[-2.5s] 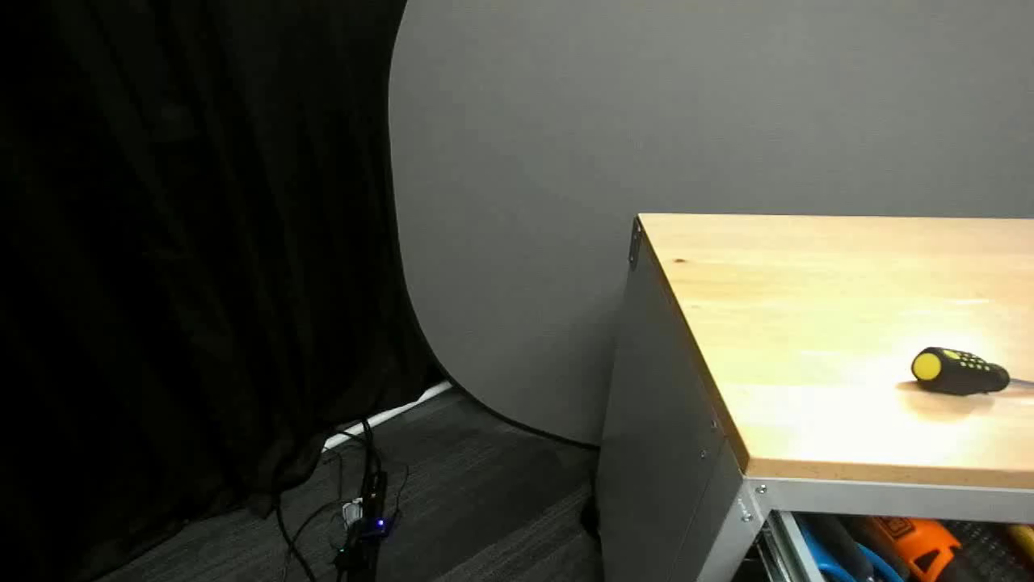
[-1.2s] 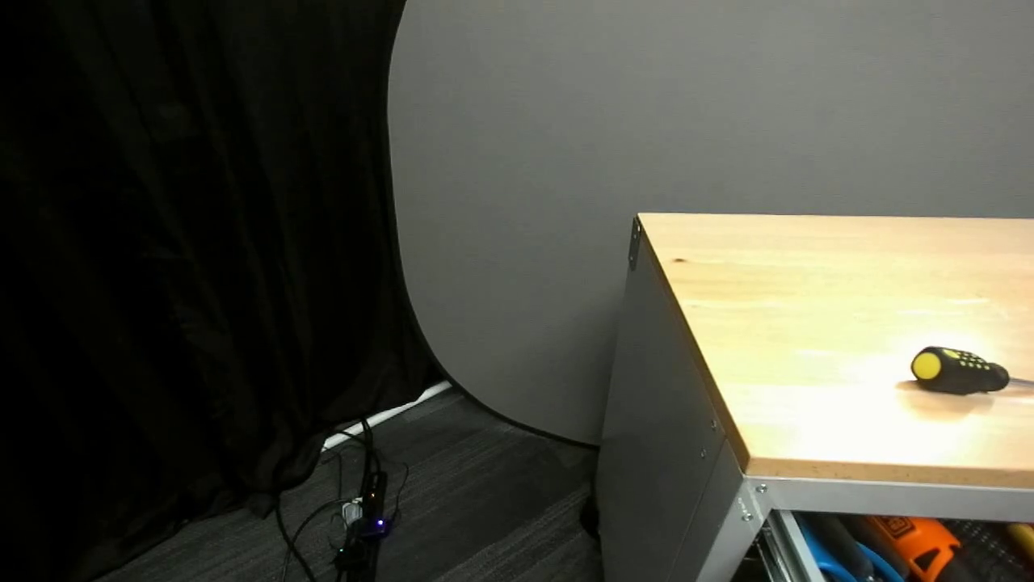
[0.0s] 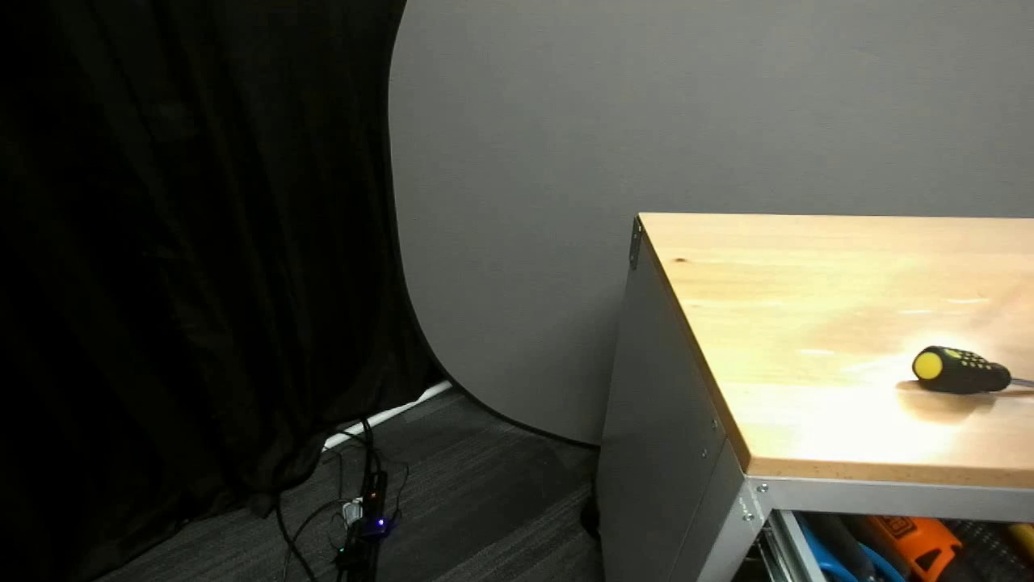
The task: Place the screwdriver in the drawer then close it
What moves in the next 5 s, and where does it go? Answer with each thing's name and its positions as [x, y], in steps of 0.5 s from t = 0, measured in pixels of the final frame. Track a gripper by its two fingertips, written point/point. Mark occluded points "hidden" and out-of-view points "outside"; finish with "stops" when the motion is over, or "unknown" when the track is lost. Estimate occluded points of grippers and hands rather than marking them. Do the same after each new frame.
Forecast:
black and yellow screwdriver: [971, 373] [970, 373] [958, 369] [975, 370] [992, 372] [1005, 373] hidden hidden hidden hidden hidden
black robot gripper: outside outside [953, 343]/[997, 438] [971, 349]/[1007, 424] [988, 354]/[1016, 409] [1002, 359]/[1024, 398] outside outside outside outside outside

